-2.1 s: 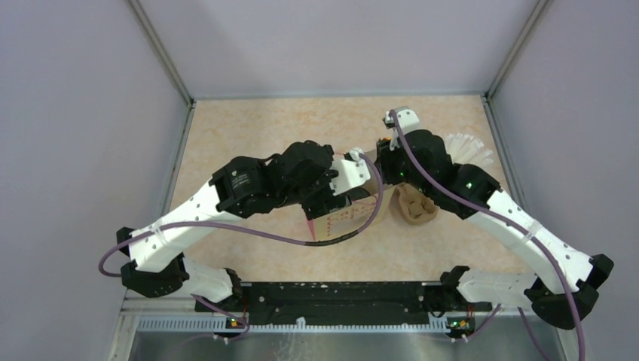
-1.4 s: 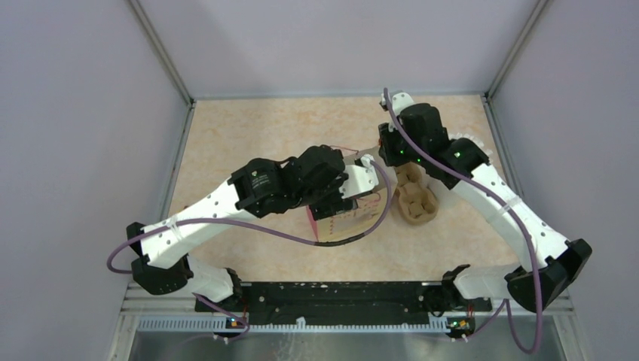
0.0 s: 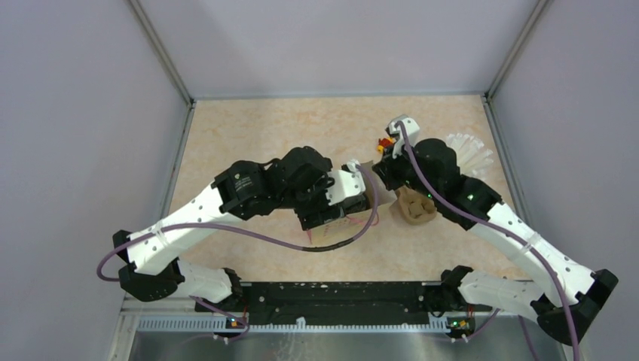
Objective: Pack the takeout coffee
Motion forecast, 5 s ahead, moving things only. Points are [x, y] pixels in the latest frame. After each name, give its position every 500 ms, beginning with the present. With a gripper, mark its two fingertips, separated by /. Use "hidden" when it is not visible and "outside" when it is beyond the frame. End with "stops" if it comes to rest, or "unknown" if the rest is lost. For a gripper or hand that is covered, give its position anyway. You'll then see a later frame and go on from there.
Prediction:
robot's left gripper: [318, 187]/[326, 217] [321, 195]/[329, 225] [334, 191]/[341, 222] [330, 199]/[336, 229] [330, 199]/[336, 229] [337, 200]/[344, 230] [346, 199]/[352, 229] [360, 195]/[365, 225] [363, 195]/[368, 224] [357, 194]/[362, 224] [348, 194]/[353, 225]
robot's right gripper: [373, 167]/[373, 167] [377, 182]/[377, 182] [380, 185]/[380, 185] [379, 190]/[379, 190] [383, 195]/[383, 195] [381, 197]/[381, 197] stops

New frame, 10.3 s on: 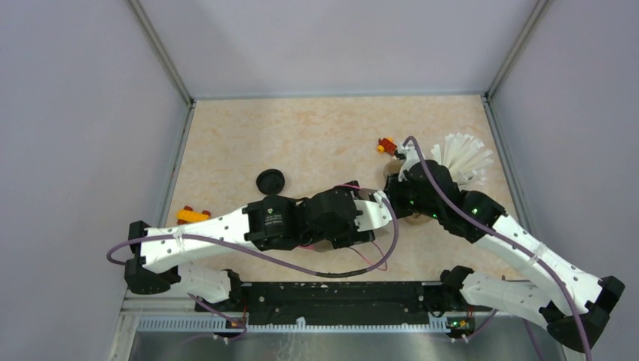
paper bag with pink handles: [341, 216] [341, 216] [334, 214] [338, 215] [344, 216] [346, 222] [348, 224] [349, 224] [349, 221] [347, 212] [343, 198]
robot's left gripper: [347, 198]/[356, 228] [347, 197]/[357, 227] [348, 194]/[359, 225] [345, 193]/[356, 224] [344, 202]/[355, 232] [349, 216]/[359, 246] [347, 211]/[357, 242] [349, 193]/[359, 226] [336, 204]/[346, 236] [324, 193]/[335, 223] [317, 174]/[328, 203]
robot's right gripper: [375, 203]/[379, 202] [375, 205]/[375, 205] [373, 203]/[373, 203] [371, 195]/[371, 195] [375, 186]/[375, 186] [375, 189]/[375, 189] [379, 190]/[379, 190] [380, 185]/[380, 185] [378, 185]/[378, 185] [373, 173]/[373, 173] [369, 160]/[369, 160]

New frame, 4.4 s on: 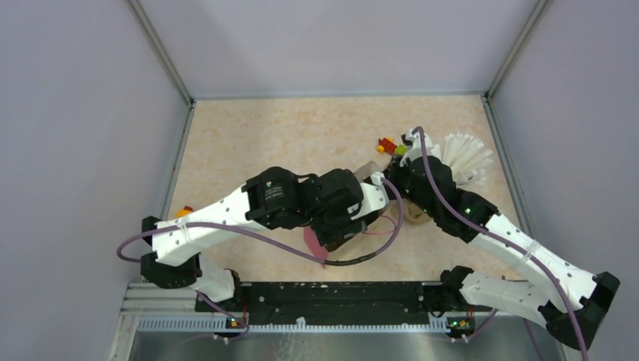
paper bag with pink handles: [347, 214] [343, 201] [345, 200] [349, 211] [347, 207] [345, 202] [343, 197] stops
robot's left gripper: [326, 199]/[337, 230] [316, 173]/[327, 201] [328, 188]/[338, 217] [339, 206]/[349, 235] [336, 199]/[345, 228] [336, 197]/[341, 226] [340, 193]/[343, 221] [334, 197]/[336, 224] [329, 193]/[330, 221] [328, 190]/[329, 217] [331, 190]/[331, 215]
robot's right gripper: [375, 176]/[375, 176] [369, 160]/[369, 160] [375, 178]/[375, 178] [386, 192]/[386, 192] [387, 199]/[387, 199] [387, 203]/[387, 203] [385, 204]/[385, 204] [382, 206]/[382, 206] stops

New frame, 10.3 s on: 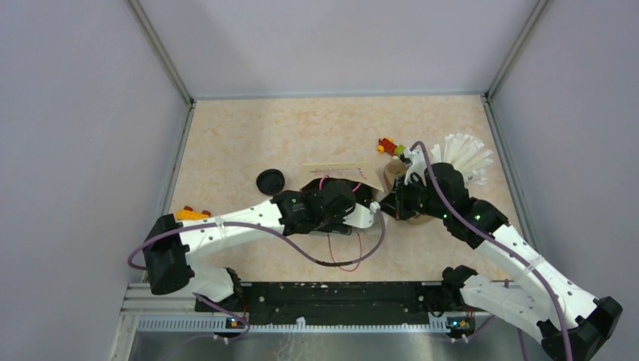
paper bag with pink handles: [341, 197] [341, 196] [341, 195] [341, 196] [341, 196] [341, 194] [341, 191] [340, 189] [338, 194] [333, 199] [329, 199]
robot's left gripper: [328, 182]/[327, 213] [330, 185]/[330, 214] [332, 198]/[332, 208] [329, 200]/[329, 206] [324, 197]/[324, 201] [325, 191]/[325, 195] [325, 190]/[324, 193] [328, 186]/[328, 196] [335, 187]/[337, 199] [333, 173]/[340, 189] [327, 170]/[339, 189]
robot's right gripper: [377, 204]/[377, 204] [377, 203]/[377, 203] [376, 204]/[376, 204] [376, 204]/[376, 204] [376, 204]/[376, 204] [375, 203]/[375, 203] [376, 203]/[376, 203] [376, 204]/[376, 204] [375, 204]/[375, 204] [370, 196]/[370, 196] [366, 192]/[366, 192]

